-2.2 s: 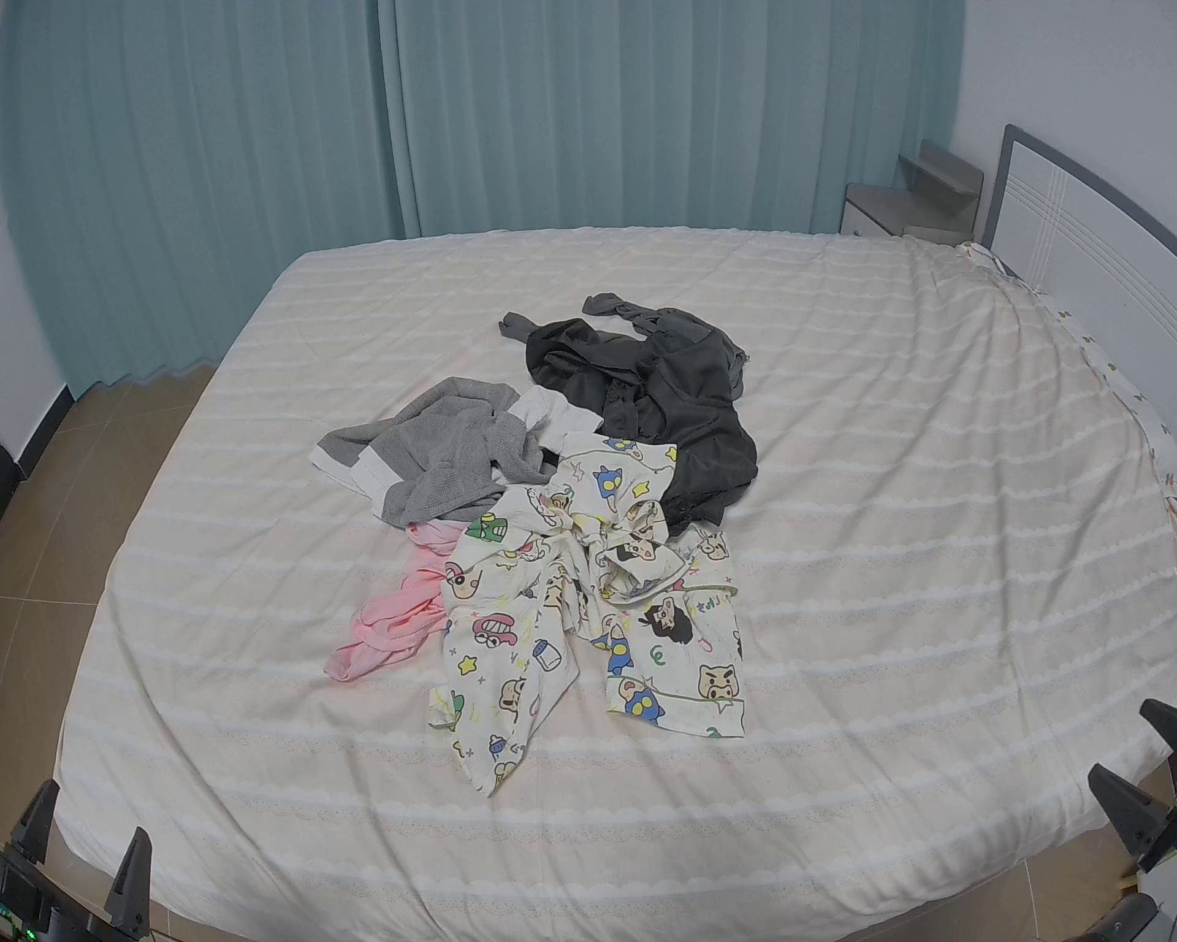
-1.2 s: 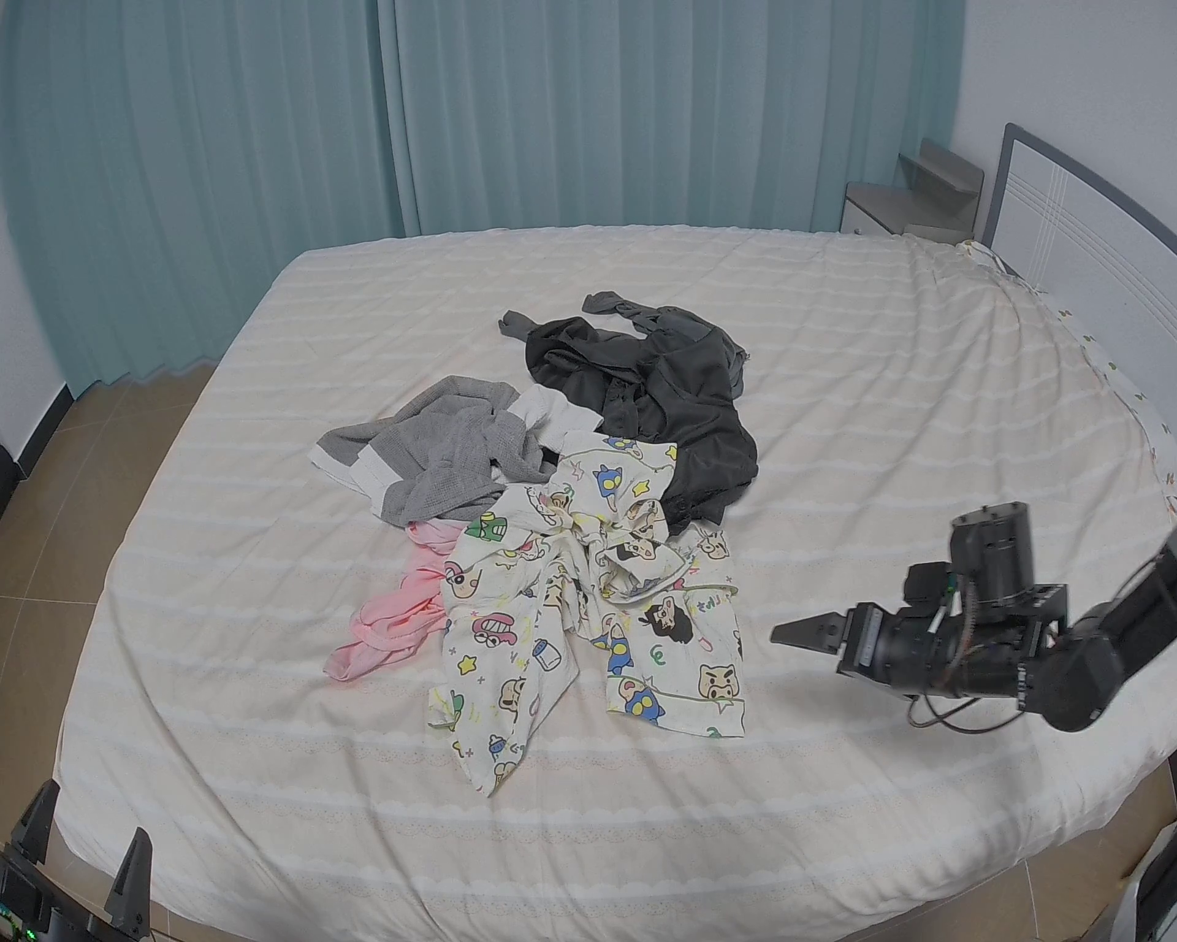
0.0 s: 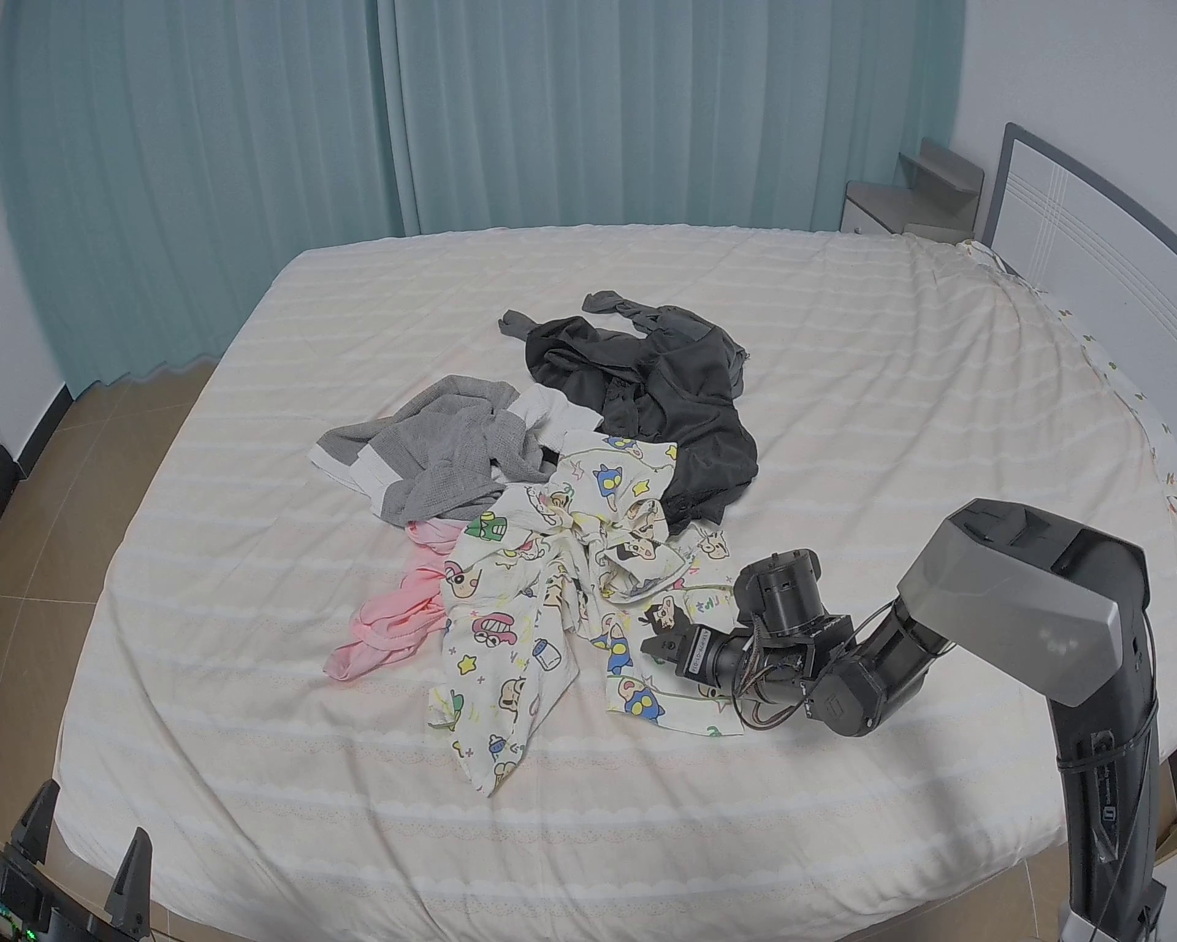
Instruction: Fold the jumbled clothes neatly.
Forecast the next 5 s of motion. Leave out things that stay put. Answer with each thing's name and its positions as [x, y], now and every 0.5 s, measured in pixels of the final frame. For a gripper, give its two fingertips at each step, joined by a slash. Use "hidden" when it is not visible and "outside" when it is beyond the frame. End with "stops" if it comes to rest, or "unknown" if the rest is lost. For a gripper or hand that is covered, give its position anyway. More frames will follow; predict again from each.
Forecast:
white cartoon-print pajama shirt: [581, 602] [581, 596] [589, 587] [627, 569] [674, 547] [671, 521] [642, 517] [636, 517] [635, 521] [636, 524] [649, 530]
robot's left gripper: [54, 789]/[137, 836] [54, 789]/[137, 836] [53, 788]/[138, 837] [55, 786]/[144, 842] outside/[54, 789] [223, 675]/[289, 787] [425, 704]/[507, 781] [481, 727]/[577, 773] [487, 722]/[583, 757] [518, 723]/[556, 735] [513, 735]/[517, 736]
robot's right gripper: [645, 640]/[707, 663] [677, 626]/[680, 627] [718, 532]/[720, 533] [751, 401]/[753, 403] [746, 271]/[749, 275] [693, 228]/[696, 232] [643, 221]/[647, 225] [625, 222]/[629, 226] [622, 233]/[625, 237] [630, 236]/[634, 240] [679, 245]/[682, 249]

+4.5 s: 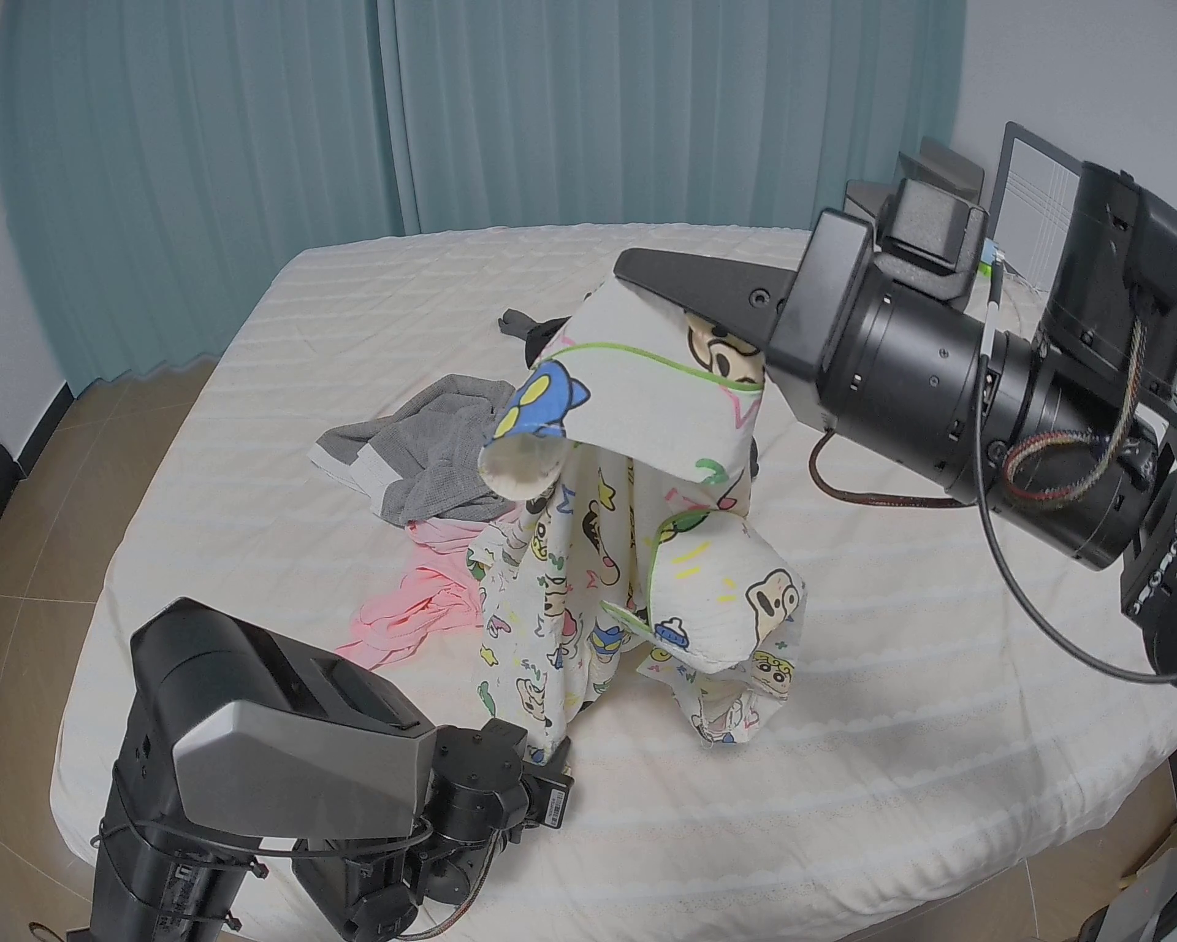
white cartoon-print pajama shirt: [636, 524] [649, 530] [691, 556] [695, 513] [664, 473] [634, 432] [622, 419] [622, 424] [622, 429] [622, 438] [623, 440]
robot's left gripper: [518, 723]/[556, 735] [513, 735]/[517, 736] [445, 622]/[450, 623] [340, 417]/[345, 416] [185, 190]/[188, 187] [175, 253]/[179, 251] [163, 251]/[167, 249] [165, 263]/[168, 260] [170, 272]/[173, 270] stops
robot's right gripper: [630, 236]/[634, 240] [679, 245]/[682, 249] [813, 284]/[815, 287] [935, 257]/[936, 260] [1029, 124]/[1029, 129] [1026, 153]/[1027, 157] [1032, 147]/[1032, 151] [1037, 149]/[1037, 153] stops

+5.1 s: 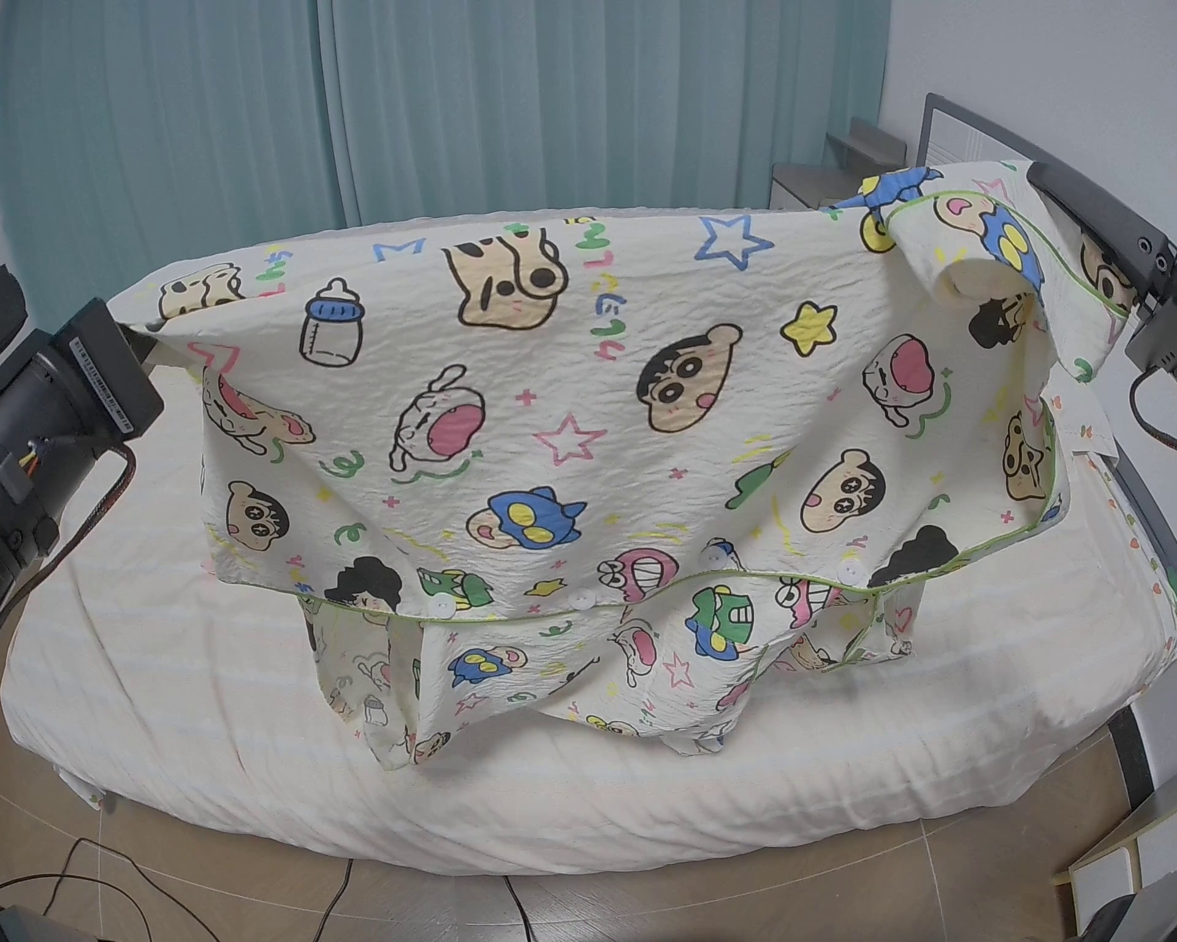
white cartoon-print pajama shirt: [623, 440] [624, 438] [623, 440] [632, 441] [645, 426] [618, 499] [642, 517] [657, 549] [649, 580] [641, 605] [635, 622]
robot's left gripper: [168, 280]/[172, 277] [162, 279]/[166, 276] [156, 283]/[159, 281] [155, 298]/[158, 295] [145, 290]/[148, 287] [164, 345]/[168, 343] [217, 415]/[221, 414] [266, 411]/[270, 410] [317, 421]/[321, 420] [355, 430]/[359, 429] [399, 432]/[402, 431]
robot's right gripper: [1042, 154]/[1042, 158] [1047, 155]/[1047, 159] [1048, 157]/[1048, 161] [1062, 161]/[1061, 165] [1096, 140]/[1096, 144] [1032, 201]/[1032, 204] [999, 257]/[999, 260] [983, 276]/[984, 278] [933, 313]/[934, 315] [891, 348]/[893, 350] [847, 366]/[849, 368]

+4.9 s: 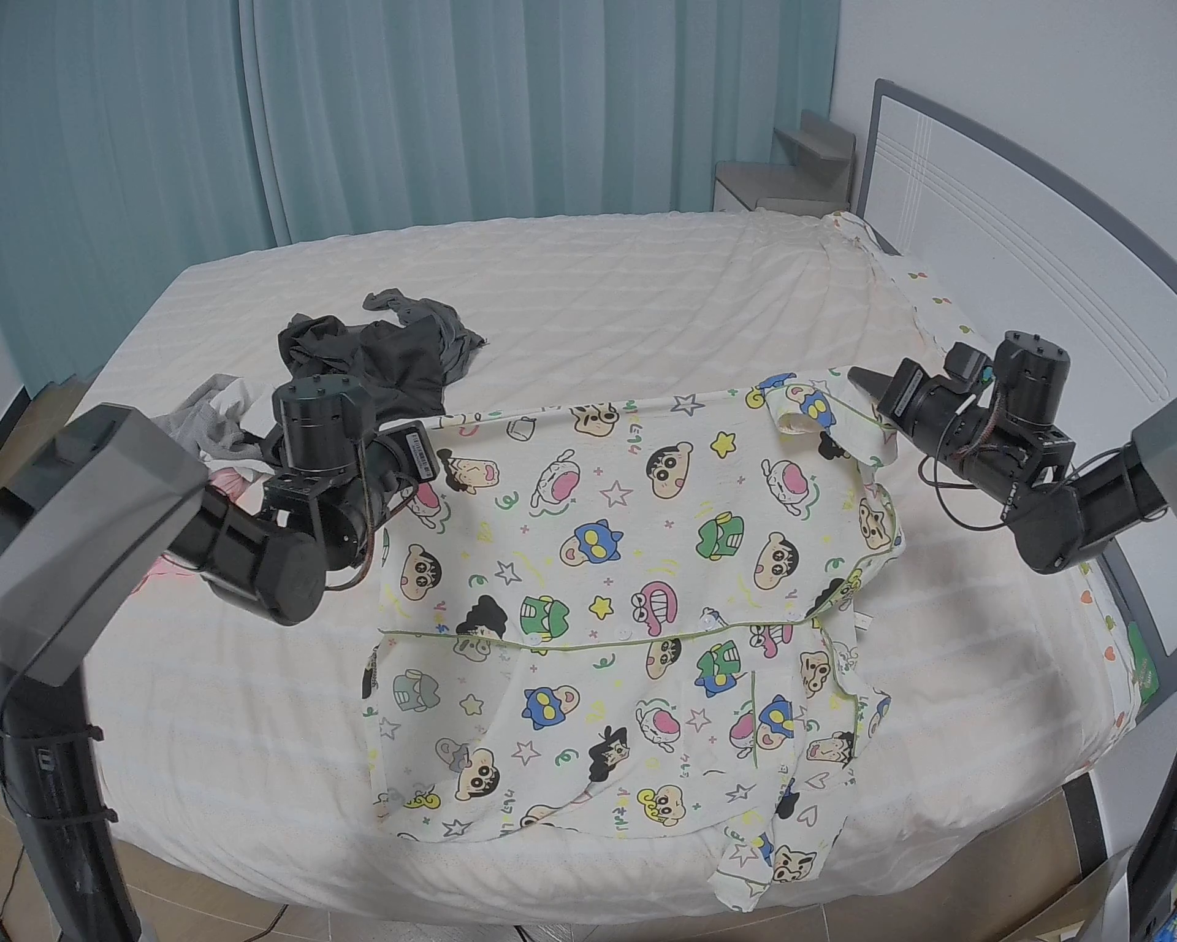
white cartoon-print pajama shirt: [636, 618] [632, 639] [627, 661] [627, 661] [627, 661] [627, 661] [627, 661] [630, 663] stops
robot's left gripper: [390, 430]/[393, 429] [417, 468]/[428, 465] [370, 470]/[436, 434] [343, 484]/[409, 440] [280, 545]/[346, 488] [238, 576]/[294, 508] [235, 574]/[290, 506] [236, 577]/[291, 509] [238, 577]/[292, 509] [241, 573]/[295, 505] [277, 608]/[337, 561]
robot's right gripper: [853, 366]/[855, 367] [837, 404]/[844, 410] [843, 391]/[873, 444] [821, 390]/[850, 451] [753, 433]/[789, 494] [726, 484]/[766, 549] [743, 462]/[781, 526] [756, 521]/[793, 578] [772, 555]/[810, 612] [760, 443]/[799, 511] [758, 468]/[833, 518]

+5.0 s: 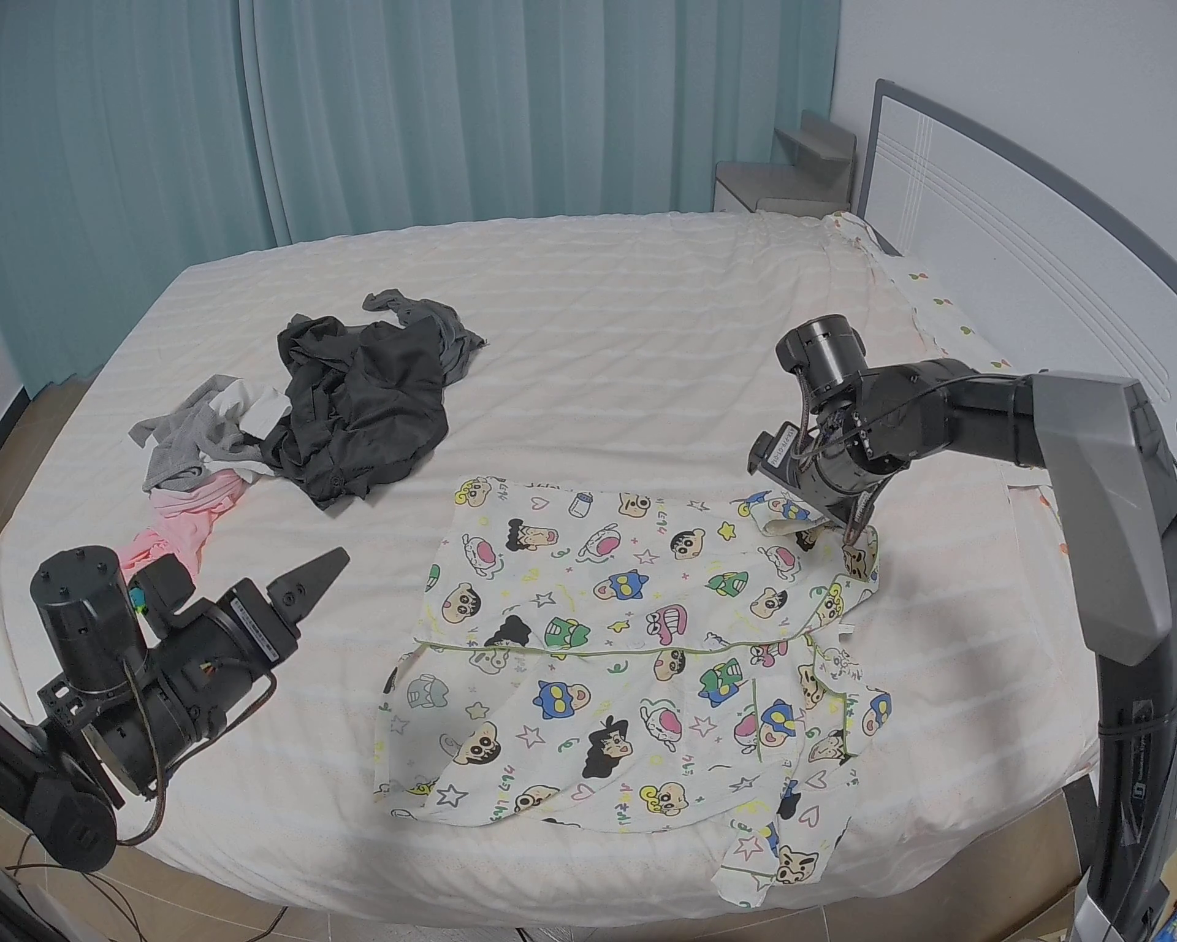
robot's left gripper: [277, 608]/[337, 561] [372, 712]/[451, 707] [453, 748]/[535, 737] [472, 738]/[534, 727] [505, 735]/[509, 734] [522, 716]/[526, 716] [594, 692]/[599, 693] [573, 735]/[662, 770] [516, 702]/[604, 725] [457, 656]/[534, 680] [478, 649]/[545, 686]
robot's right gripper: [758, 468]/[833, 518] [883, 491]/[989, 537] [1120, 467]/outside outside outside outside [1068, 793]/[1088, 773] [1021, 842]/[1050, 817] [1012, 855]/[1043, 829] [1007, 863]/[1039, 835] [1002, 874]/[1034, 845]

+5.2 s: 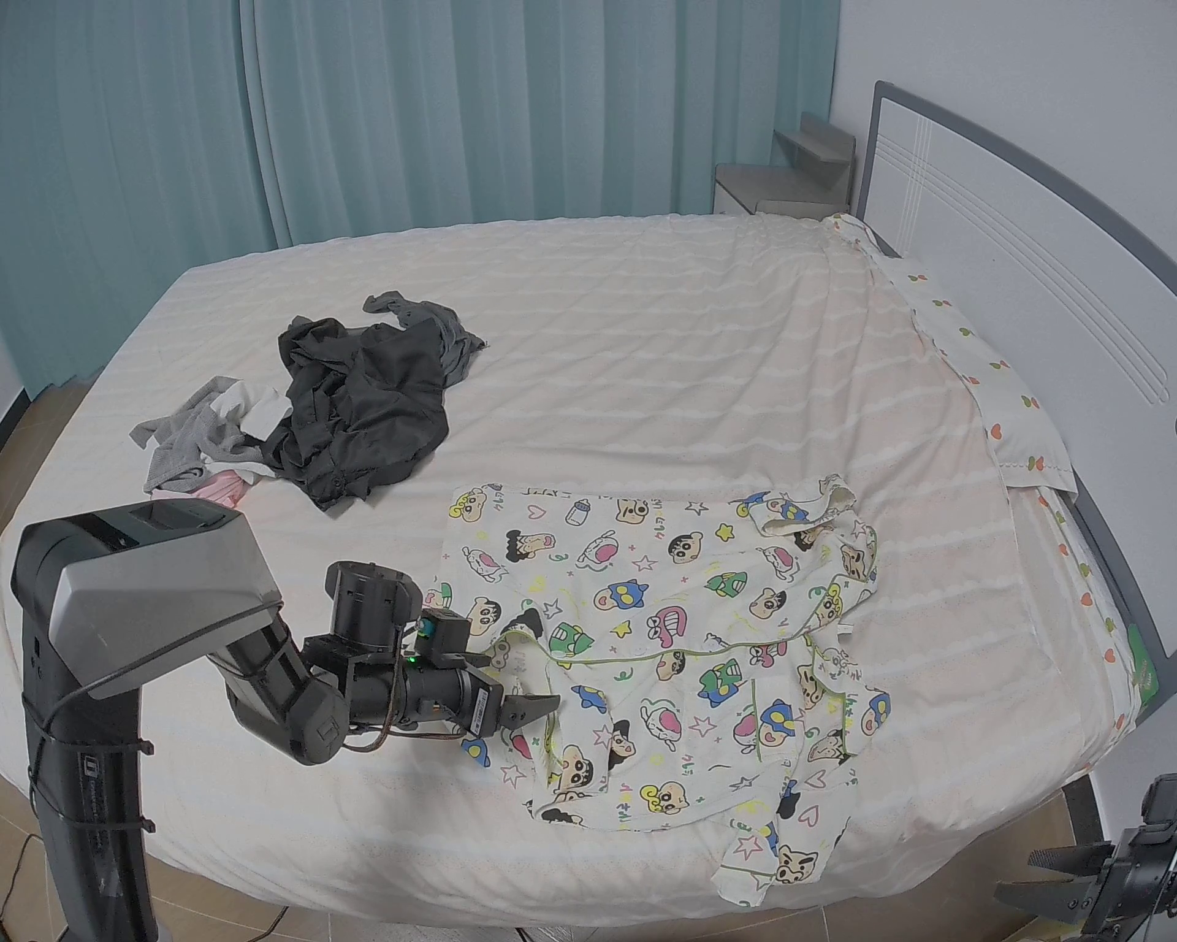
robot's left gripper: [487, 657]/[552, 694] [505, 681]/[534, 698] [503, 683]/[506, 685] [447, 731]/[450, 733] [380, 739]/[384, 741] [365, 759]/[369, 759] [344, 744]/[349, 742] [323, 734]/[387, 689] [421, 733]/[494, 692] [435, 759]/[510, 717] [457, 758]/[524, 699]
robot's right gripper: [999, 879]/[1032, 849] [998, 882]/[1031, 850] [998, 886]/[1031, 853] [1003, 885]/[1034, 851] [1005, 887]/[1035, 851] [1009, 878]/[1039, 843] [982, 787]/[1017, 773] [925, 717]/[972, 731] [920, 729]/[968, 742] stops

